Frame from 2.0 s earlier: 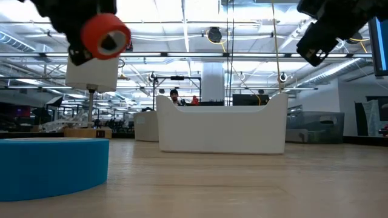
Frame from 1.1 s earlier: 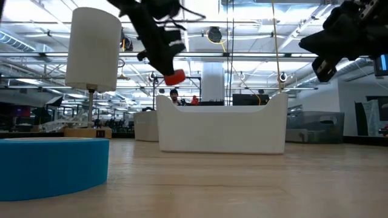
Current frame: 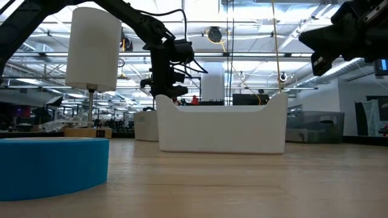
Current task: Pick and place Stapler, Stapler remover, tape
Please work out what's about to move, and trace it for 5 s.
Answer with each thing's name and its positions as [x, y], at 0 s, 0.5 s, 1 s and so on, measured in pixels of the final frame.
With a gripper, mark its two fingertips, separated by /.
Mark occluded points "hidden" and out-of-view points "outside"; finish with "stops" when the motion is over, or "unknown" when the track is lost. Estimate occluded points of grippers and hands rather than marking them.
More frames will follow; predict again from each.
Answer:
robot's left gripper: [164, 109]/[165, 110] [164, 111]/[165, 111] [170, 116]/[175, 117] [161, 88]/[166, 87] [119, 34]/[113, 24] [117, 33]/[105, 18] [88, 85]/[68, 71] [76, 84]/[46, 69] [104, 78]/[91, 61] [88, 152]/[76, 143] [111, 109]/[106, 89]
robot's right gripper: [302, 57]/[301, 59] [302, 57]/[301, 58] [302, 57]/[301, 58] [302, 56]/[301, 58] [303, 57]/[301, 59] [302, 58]/[301, 59] [302, 58]/[301, 59] [302, 57]/[301, 59] [303, 66]/[302, 67] stops

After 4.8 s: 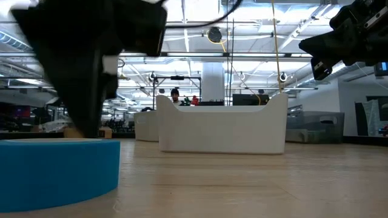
large light blue tape roll: [47, 173] [45, 174] [39, 169] [57, 126] [106, 116] [155, 106] hidden hidden hidden hidden hidden
robot's left gripper: [91, 141]/[83, 128] [85, 140]/[75, 124] [70, 179]/[62, 176] [99, 80]/[99, 76] [165, 55]/[167, 55] [158, 96]/[159, 96] [155, 113]/[155, 114] [152, 115]/[152, 118] [151, 106]/[152, 112] [182, 48]/[187, 44] [188, 30]/[193, 17]
robot's right gripper: [303, 66]/[302, 67] [304, 71]/[302, 72] [304, 71]/[302, 72] [303, 70]/[302, 71] [303, 70]/[302, 71] [300, 70]/[299, 71] [300, 70]/[299, 71] [300, 70]/[299, 72] [301, 70]/[300, 71] [300, 50]/[299, 52] outside

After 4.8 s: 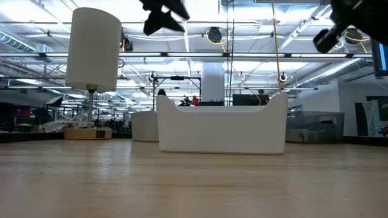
robot's left gripper: [184, 32]/[189, 21] [164, 39]/[170, 26] [127, 71]/[131, 59] [122, 70]/[124, 58] [124, 70]/[126, 59] stops
robot's right gripper: [321, 4]/[319, 7] outside outside outside outside outside outside outside outside outside outside

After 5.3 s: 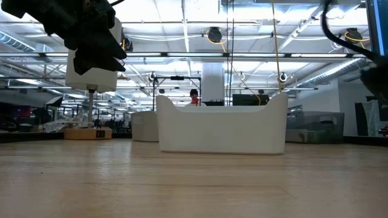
red tape roll: hidden [293, 24] [225, 13] [183, 6] [172, 5] [171, 6] [155, 31] [161, 38] [169, 82] hidden hidden
robot's left gripper: [125, 69]/[128, 58] [146, 26]/[146, 8] outside outside outside outside [171, 27]/[171, 24] [179, 26]/[181, 24] [185, 83]/[186, 82] [176, 114]/[177, 114] [170, 118]/[172, 118]
robot's right gripper: outside [286, 54]/[287, 59] [210, 25]/[211, 29] [175, 17]/[176, 21] [169, 20]/[170, 24] [169, 21]/[170, 25] [183, 33]/[183, 49] [213, 33]/[209, 50] [243, 8]/[238, 22] [256, 11]/[252, 25] [257, 12]/[253, 27]

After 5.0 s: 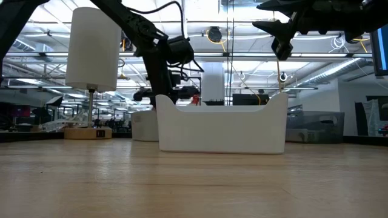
robot's left gripper: [170, 118]/[172, 118] [168, 124]/[176, 125] [169, 98]/[181, 96] [180, 26]/[184, 15] [160, 6]/outside [127, 7]/outside [122, 6]/outside stops
robot's right gripper: [257, 12]/[253, 27] [258, 11]/[253, 26] [257, 0]/[252, 16] outside outside outside outside outside outside outside outside

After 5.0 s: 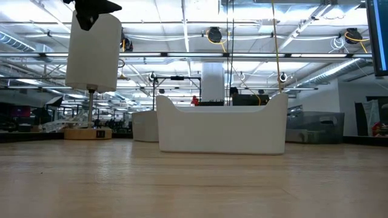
dark blue tape roll: hidden hidden [346, 37] [281, 16] [219, 6] [200, 6] [192, 5] [186, 5] [179, 21] [172, 46] [181, 76]
robot's left gripper: [122, 7]/outside [122, 7]/outside outside outside outside outside [188, 1]/outside outside outside [175, 36]/[176, 34] [188, 75]/[189, 75]
robot's right gripper: outside outside outside [253, 10]/[253, 14] [210, 19]/[211, 22] [196, 23]/[196, 26] [183, 17]/[183, 21] [181, 22]/[182, 28] [193, 3]/[193, 21] outside outside

